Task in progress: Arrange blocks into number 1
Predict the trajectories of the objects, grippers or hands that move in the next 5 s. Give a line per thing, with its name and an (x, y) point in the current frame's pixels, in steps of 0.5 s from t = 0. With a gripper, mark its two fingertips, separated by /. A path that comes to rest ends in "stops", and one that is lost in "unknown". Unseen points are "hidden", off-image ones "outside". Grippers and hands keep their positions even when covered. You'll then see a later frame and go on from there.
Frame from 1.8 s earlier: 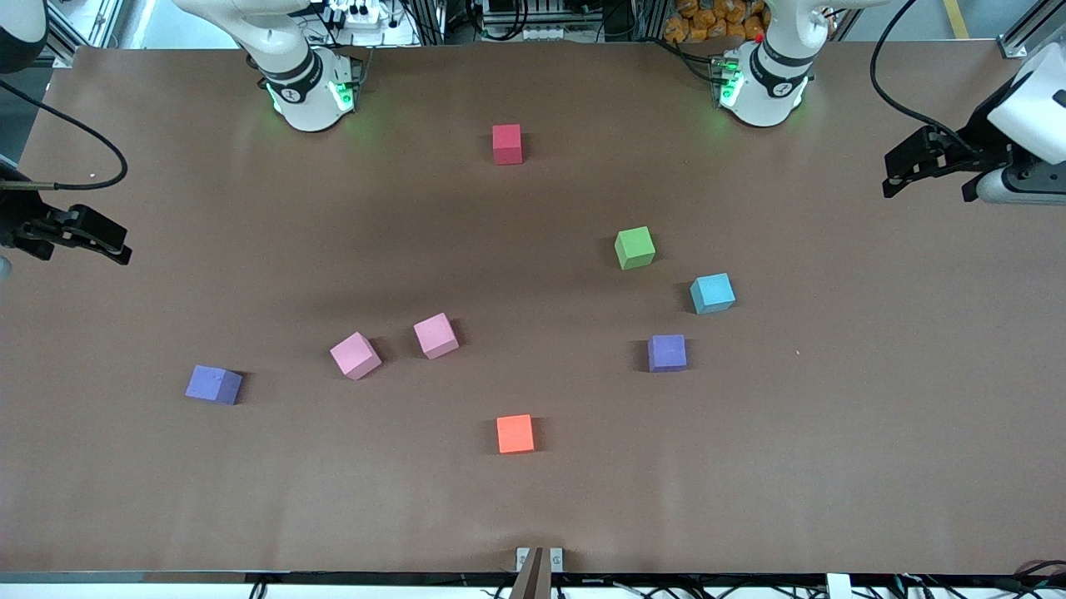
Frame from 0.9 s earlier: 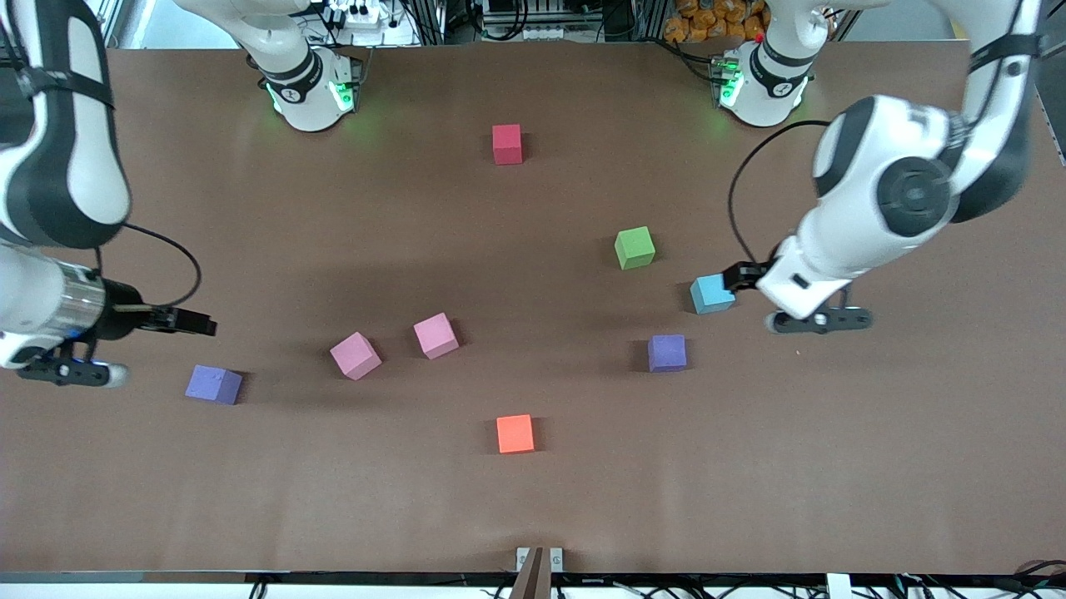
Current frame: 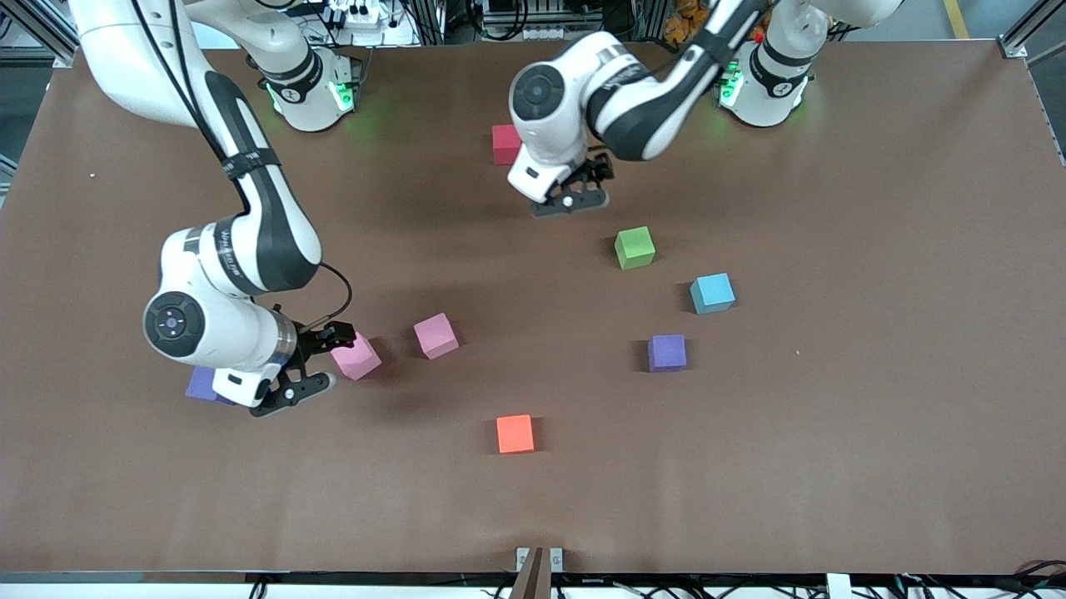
red block: (506, 143) hidden hidden hidden (508, 146) (508, 153) (508, 162) stops
pink block: (355, 354) (355, 354) (355, 354) (357, 354) (359, 353) (355, 357) (349, 362) (352, 354) (375, 315) (400, 275) hidden
robot's left gripper: (550, 193)/(595, 184) (501, 162)/(542, 153) (489, 159)/(529, 152) (487, 151)/(526, 146) (490, 148)/(528, 143) (495, 142)/(518, 139) (493, 153)/(517, 155) (494, 162)/(519, 163) (488, 174)/(528, 172) (549, 248)/(592, 236) (651, 317)/(697, 304)
robot's right gripper: (303, 362)/(348, 343) (316, 363)/(358, 342) (326, 365)/(366, 343) (332, 369)/(371, 348) (336, 370)/(375, 348) (339, 370)/(373, 351) (336, 371)/(363, 357) (321, 379)/(351, 368) (312, 357)/(344, 352) (385, 276)/(416, 273) (478, 205)/(508, 202)

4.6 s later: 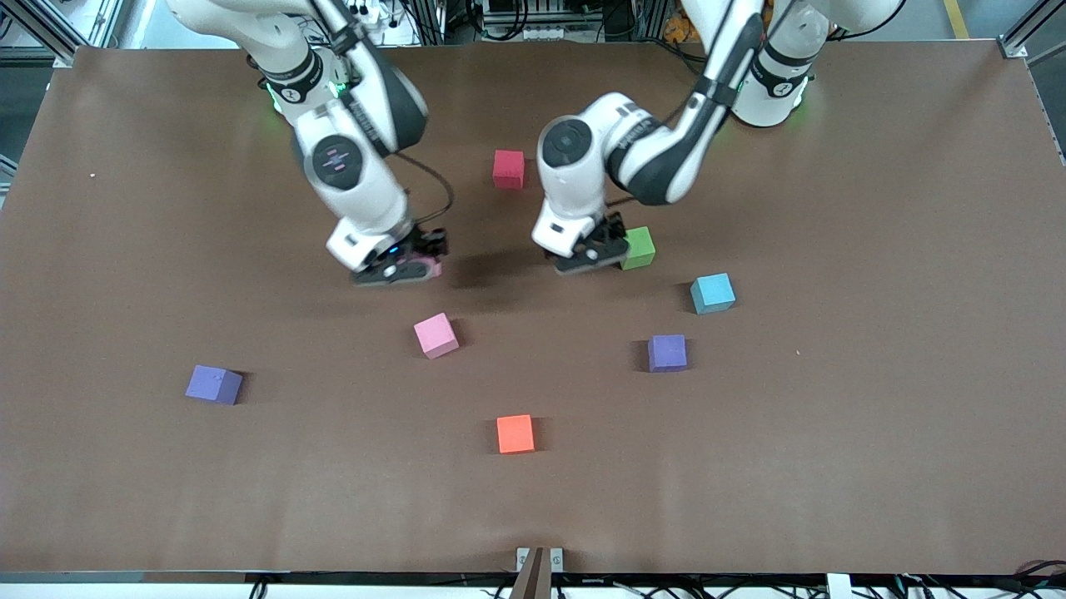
pink block: (421, 261) hidden hidden (515, 195) stops
purple block: (666, 353) (666, 353) (666, 353) (666, 353) (666, 353) hidden hidden hidden hidden hidden (511, 216)
robot's left gripper: (565, 261)/(609, 249) (668, 325)/(714, 313) (664, 353)/(709, 345) (652, 353)/(697, 349) (645, 358)/(689, 353) (645, 357)/(685, 353) (641, 355)/(668, 351) (565, 308)/(590, 304) (511, 242)/(535, 241) (494, 220)/(518, 220) (494, 215)/(518, 215)
robot's right gripper: (405, 262)/(436, 258) (483, 202)/(512, 199) (497, 203)/(524, 200) (501, 195)/(530, 192) (481, 216)/(523, 216) (419, 275)/(463, 271) (403, 319)/(448, 307) (401, 336)/(445, 322) (345, 357)/(390, 345) (369, 347)/(413, 334) (382, 344)/(424, 329)

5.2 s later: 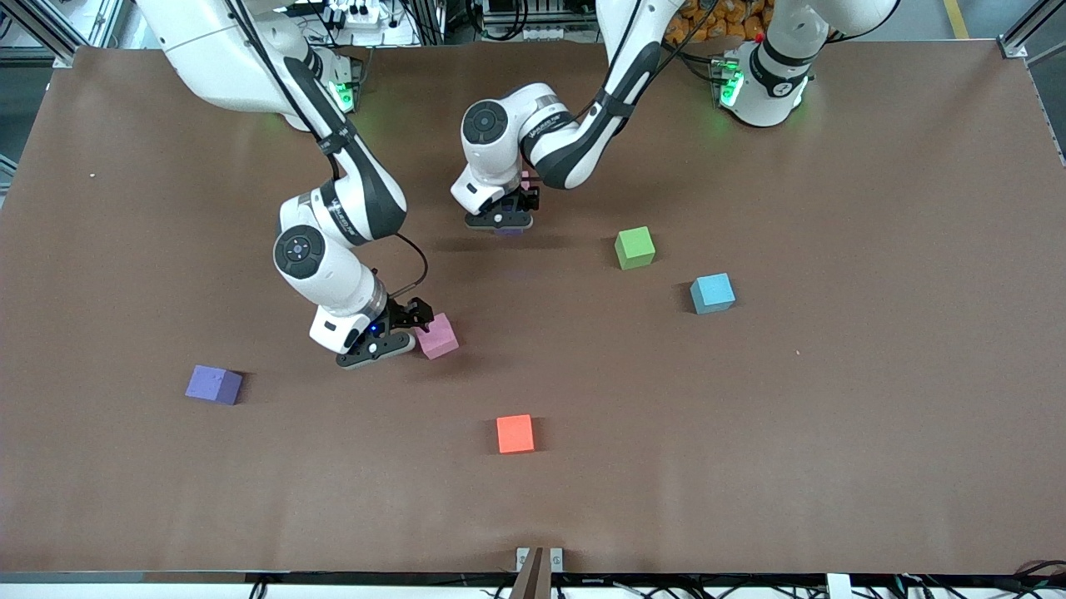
pink block: (436, 334) (436, 336) (438, 336) (439, 336) (440, 336) (461, 325) (503, 270) (513, 251) stops
robot's left gripper: (490, 212)/(521, 212) (503, 237)/(545, 232) (574, 283)/(617, 269) (642, 274)/(684, 260) (625, 255)/(666, 242) (608, 248)/(648, 235) (612, 249)/(651, 237) (620, 250)/(644, 242) (615, 254)/(640, 247) (604, 268)/(629, 261) (589, 293)/(615, 287)
robot's right gripper: (382, 344)/(424, 329) (393, 341)/(435, 325) (417, 340)/(458, 322) (419, 341)/(459, 321) (423, 342)/(454, 327) (438, 333)/(466, 326) (493, 268)/(521, 260) (497, 252)/(524, 245) (500, 246)/(527, 241) (485, 246)/(526, 246) (418, 276)/(462, 281)

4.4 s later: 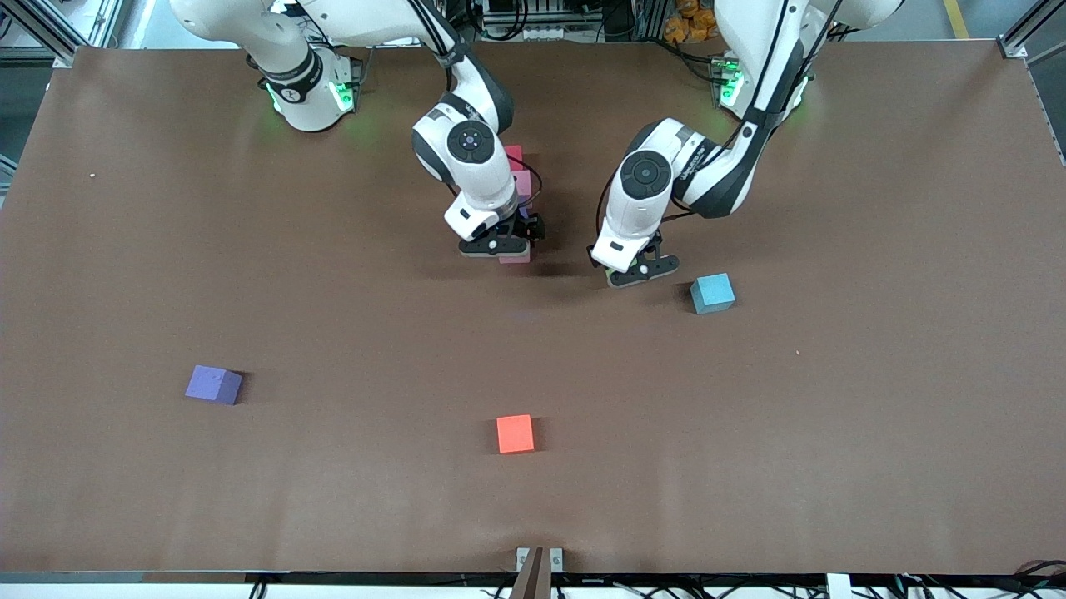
green block: hidden hidden hidden (536, 285) (523, 271) (519, 269) (513, 267) (511, 271) (510, 268) hidden hidden
robot's left gripper: (605, 266)/(629, 259) (596, 287)/(622, 281) (556, 303)/(582, 298) (520, 286)/(546, 284) (509, 268)/(534, 268) (505, 267)/(530, 266) (499, 264)/(524, 263) (494, 270)/(520, 269) (492, 267)/(517, 266) (482, 257)/(523, 255) (508, 283)/(552, 276)
robot's right gripper: (491, 244)/(530, 244) (435, 264)/(479, 268) (346, 303)/(393, 306) (263, 305)/(317, 307) (188, 303)/(245, 309) (88, 285)/(151, 289) stops

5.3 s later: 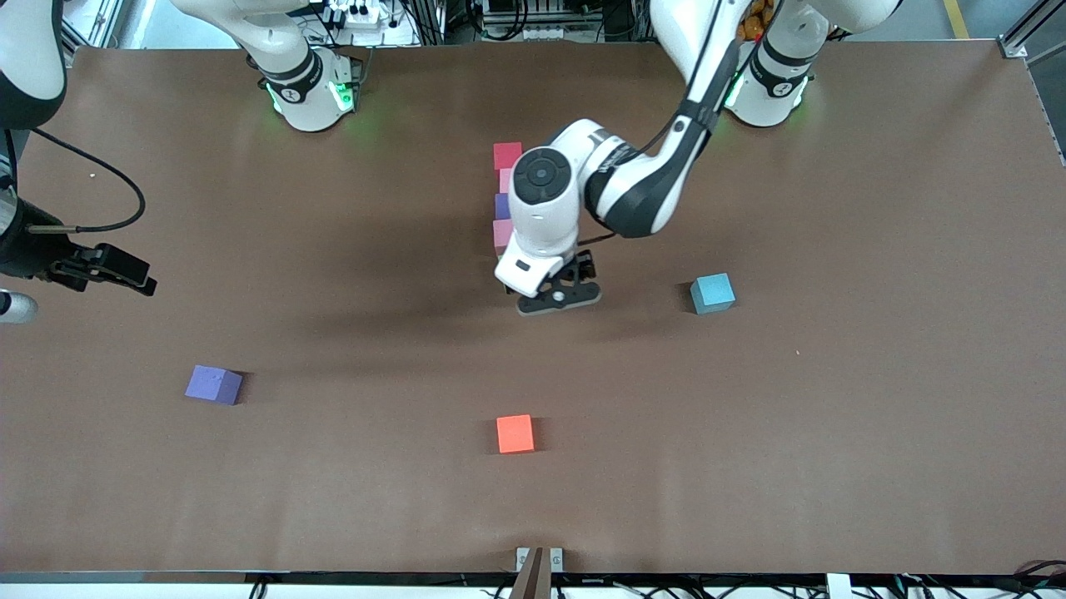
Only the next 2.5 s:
robot's left gripper: (524, 294)/(572, 284) (632, 360)/(679, 336) (793, 339)/(839, 309) (840, 294)/(893, 270) (874, 239)/(943, 230) (899, 202)/(974, 199)

